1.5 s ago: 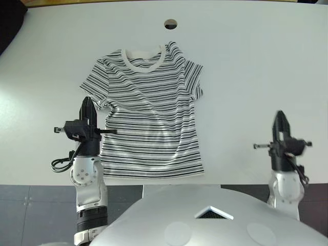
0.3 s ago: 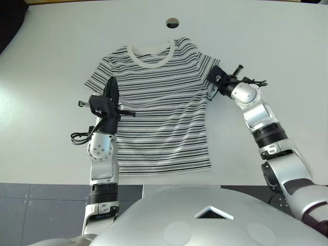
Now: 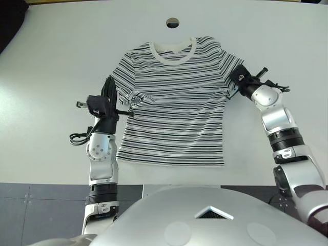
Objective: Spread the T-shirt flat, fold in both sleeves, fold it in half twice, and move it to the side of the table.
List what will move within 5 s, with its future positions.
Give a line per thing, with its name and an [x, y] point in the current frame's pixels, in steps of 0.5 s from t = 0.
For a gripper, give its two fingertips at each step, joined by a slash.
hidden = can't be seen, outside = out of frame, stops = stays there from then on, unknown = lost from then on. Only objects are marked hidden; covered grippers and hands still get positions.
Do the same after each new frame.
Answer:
black and white striped T-shirt: [175, 100] [178, 104] [180, 107] [181, 108] [182, 108] [186, 107] [193, 105] stops
left gripper: [110, 76]/[112, 76] [107, 76]/[110, 76] [105, 76]/[108, 76] [102, 74]/[105, 74] [98, 69]/[100, 69] [98, 70]/[102, 71] [125, 72]/[134, 75] [117, 65]/[127, 68] [125, 70]/[130, 72] [139, 66]/[143, 68] [153, 59]/[156, 61]
right gripper: [231, 77]/[232, 75] [223, 111]/[224, 109] [216, 145]/[216, 143] [231, 79]/[232, 77] [239, 69]/[240, 67] [249, 67]/[251, 65] [258, 28]/[261, 26] [248, 31]/[252, 28] [244, 34]/[247, 31] [246, 42]/[249, 39] [250, 51]/[252, 48]

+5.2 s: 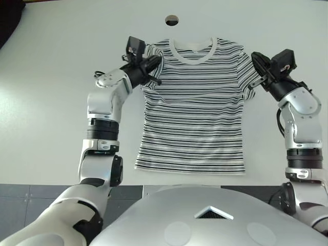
black and white striped T-shirt: [195, 106] [196, 106] [195, 106] [194, 107] [191, 109] [191, 109] [191, 109] [191, 109] [191, 110] [190, 122] [191, 104]
left gripper: [159, 56]/[161, 58] [166, 59]/[171, 61] [165, 57]/[173, 61] [136, 47]/[146, 53] [127, 63]/[130, 65] [127, 68]/[133, 74] [129, 118]/[131, 131] [146, 139]/[143, 152] [156, 156]/[154, 166] [147, 175]/[146, 179] [149, 110]/[150, 115]
right gripper: [251, 55]/[254, 52] [252, 66]/[254, 63] [252, 72]/[253, 69] [241, 62]/[243, 59] [216, 77]/[218, 72] [222, 89]/[228, 73] [243, 138]/[242, 119] [238, 147]/[231, 131] [226, 164]/[220, 152] [232, 177]/[230, 173] [231, 122]/[231, 116]

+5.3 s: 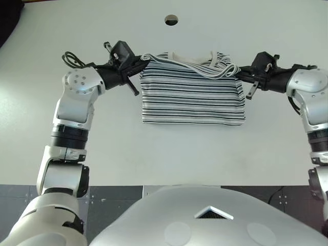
black and white striped T-shirt: [192, 89] [188, 86] [187, 88] [186, 90] [185, 92] [185, 98] [184, 104] [184, 110] [187, 107] [194, 103] [194, 103]
left gripper: [147, 57]/[149, 61] [142, 56]/[146, 59] [149, 73]/[151, 75] [155, 89]/[157, 91] [162, 105]/[163, 108] [164, 112]/[165, 115] [166, 120]/[167, 122] [169, 127]/[169, 130] [167, 128]/[167, 130] [169, 120]/[169, 122] [152, 105]/[153, 114]
right gripper: [234, 75]/[235, 69] [234, 56]/[242, 48] [231, 68]/[236, 62] [227, 80]/[230, 76] [223, 93]/[223, 90] [213, 87]/[213, 85] [202, 81]/[202, 79] [191, 76]/[192, 73] [198, 69]/[199, 67] [210, 53]/[211, 50] [229, 109]/[231, 97]

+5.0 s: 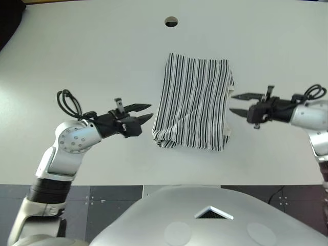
black and white striped T-shirt: [194, 103] [194, 104] [194, 104] [193, 105] [194, 102] [195, 97] [195, 95] [207, 93] [238, 88] [279, 92] [279, 92]
left gripper: [152, 105]/[153, 114] [148, 117]/[146, 129] [163, 130]/[161, 138] [164, 126]/[163, 132] [160, 102]/[162, 107] [158, 77]/[162, 82] [136, 57]/[140, 60] [117, 54]/[119, 55] [118, 58]/[120, 59] [109, 60]/[111, 60] [94, 101]/[97, 101]
right gripper: [229, 109]/[231, 97] [223, 139]/[217, 126] [217, 143]/[212, 135] [222, 128]/[221, 120] [229, 96]/[231, 88] [229, 68]/[234, 61] [216, 56]/[220, 51] [197, 73]/[199, 71] [233, 84]/[235, 81] [282, 83]/[284, 80] [307, 98]/[310, 99]

